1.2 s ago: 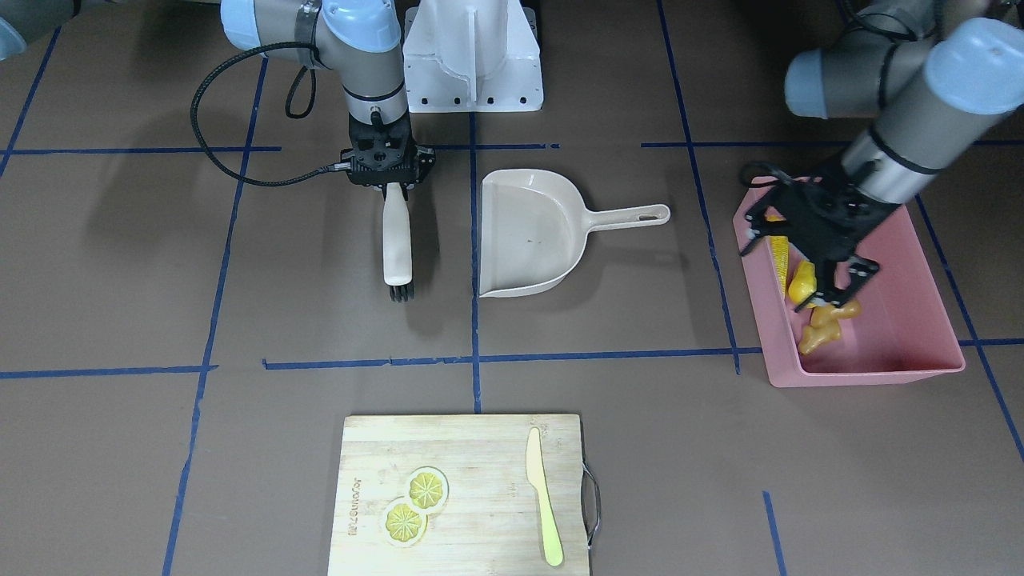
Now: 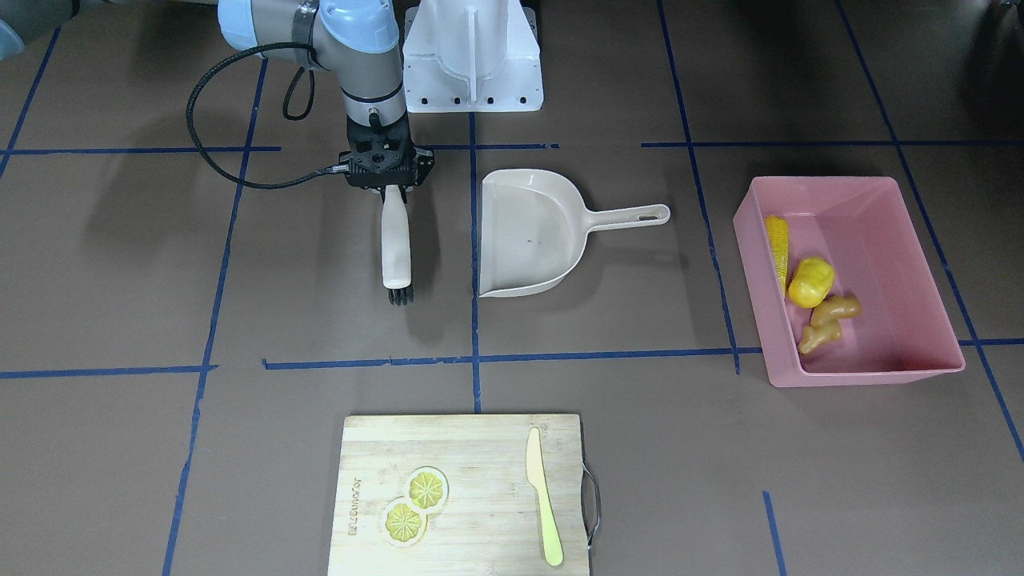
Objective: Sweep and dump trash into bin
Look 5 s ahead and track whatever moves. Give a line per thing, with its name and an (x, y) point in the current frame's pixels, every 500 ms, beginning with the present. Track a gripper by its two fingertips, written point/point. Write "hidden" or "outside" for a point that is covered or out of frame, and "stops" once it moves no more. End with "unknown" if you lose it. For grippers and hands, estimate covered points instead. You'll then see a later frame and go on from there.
white hand brush with black bristles: (395, 237) (366, 255) (258, 284) (179, 282) (112, 271) (44, 259) (23, 256) stops
robot's right gripper: (401, 203)/(386, 204) (378, 218)/(362, 219) (269, 241)/(251, 243) (138, 226)/(119, 228) (67, 205)/(48, 206) (46, 222)/(28, 222) (36, 220)/(20, 220) (35, 223)/(17, 222) (8, 221)/outside outside outside

